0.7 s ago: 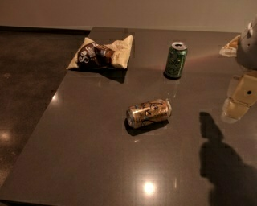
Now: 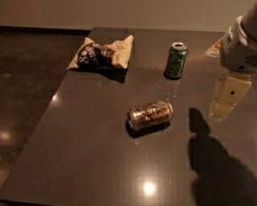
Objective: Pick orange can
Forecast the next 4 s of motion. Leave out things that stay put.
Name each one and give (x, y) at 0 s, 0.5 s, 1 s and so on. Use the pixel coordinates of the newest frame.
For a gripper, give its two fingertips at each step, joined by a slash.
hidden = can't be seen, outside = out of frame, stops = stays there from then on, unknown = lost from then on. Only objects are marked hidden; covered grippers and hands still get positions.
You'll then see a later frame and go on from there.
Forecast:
orange can: (150, 116) (150, 115) (150, 115) (150, 115) (150, 115) (149, 114) (151, 110) (154, 104) (157, 99)
robot gripper: (216, 119)/(208, 54) (202, 124)/(191, 61) (189, 128)/(175, 69) (178, 132)/(161, 75) (175, 134)/(153, 81) (165, 129)/(150, 94) (163, 122)/(151, 95) (166, 116)/(155, 89) (169, 109)/(159, 84)

